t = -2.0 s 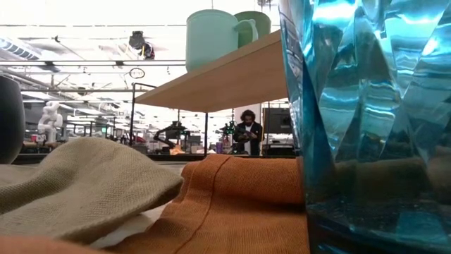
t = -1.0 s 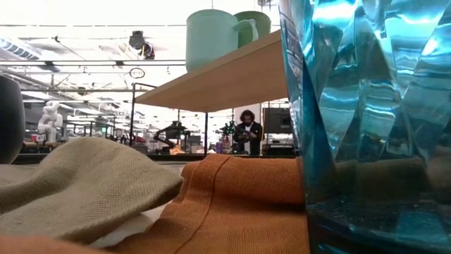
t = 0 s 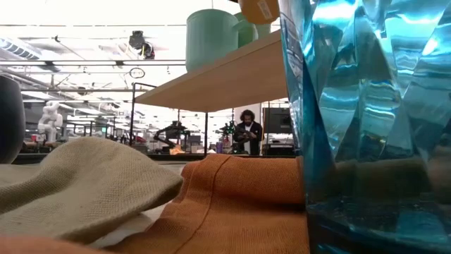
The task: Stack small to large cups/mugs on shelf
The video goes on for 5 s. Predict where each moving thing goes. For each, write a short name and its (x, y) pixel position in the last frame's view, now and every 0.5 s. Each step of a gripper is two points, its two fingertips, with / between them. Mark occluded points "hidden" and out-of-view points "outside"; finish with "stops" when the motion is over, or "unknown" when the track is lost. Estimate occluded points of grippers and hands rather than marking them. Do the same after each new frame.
orange cup: (259, 3) (271, 13) (276, 14) (279, 15) stops
left gripper: outside (252, 27)/(296, 10) (257, 33)/(301, 15) (259, 39)/(305, 20) (259, 40)/(306, 21) (260, 39)/(306, 21) (260, 37)/(306, 19) (259, 33)/(306, 15) (257, 31)/(310, 12) (243, 29)/(312, 3) outside

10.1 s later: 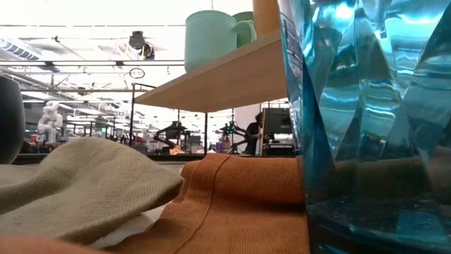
blue faceted glass: (375, 123) (375, 123) (375, 123) (371, 121) (367, 119) hidden hidden hidden hidden hidden (237, 7)

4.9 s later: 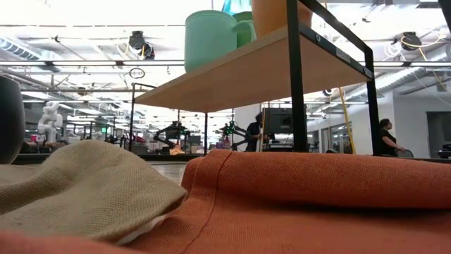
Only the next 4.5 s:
right gripper: outside (230, 27)/(237, 30) (228, 34)/(235, 37) (227, 41)/(234, 44) (225, 42)/(232, 45) (223, 42)/(230, 45) (223, 42)/(232, 45) (221, 41)/(234, 46) (219, 38)/(236, 44) (218, 35)/(236, 41)

